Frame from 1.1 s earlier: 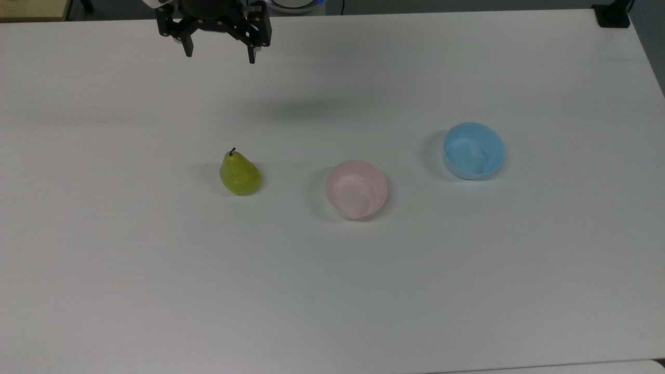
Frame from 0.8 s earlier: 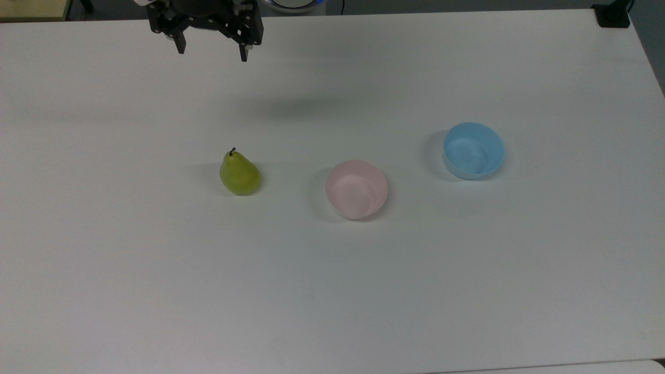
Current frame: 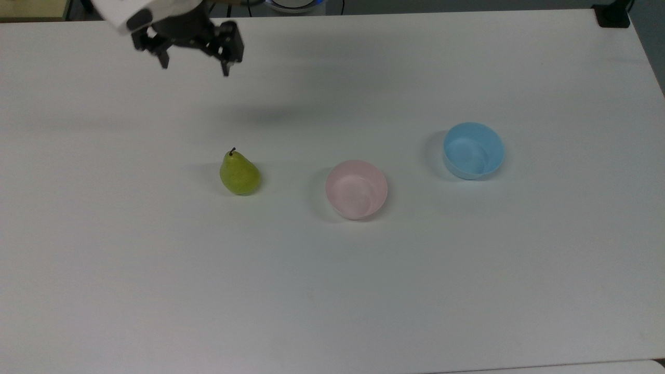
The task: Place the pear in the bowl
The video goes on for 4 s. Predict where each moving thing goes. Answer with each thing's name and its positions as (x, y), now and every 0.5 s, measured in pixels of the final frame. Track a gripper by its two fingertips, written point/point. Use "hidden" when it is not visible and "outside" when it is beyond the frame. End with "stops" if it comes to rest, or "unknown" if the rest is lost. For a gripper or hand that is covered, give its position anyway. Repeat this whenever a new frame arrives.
green pear: (240, 173) (240, 173) (240, 173) (234, 172) (255, 169) (337, 166) (357, 180) (358, 191) (359, 192)
gripper: (171, 66)/(226, 72) (181, 131)/(231, 135) (220, 176)/(266, 175) (221, 179)/(258, 178) (228, 172)/(268, 174) (316, 171)/(356, 171) (337, 184)/(376, 184) (339, 187)/(385, 187) (316, 161)/(367, 162)

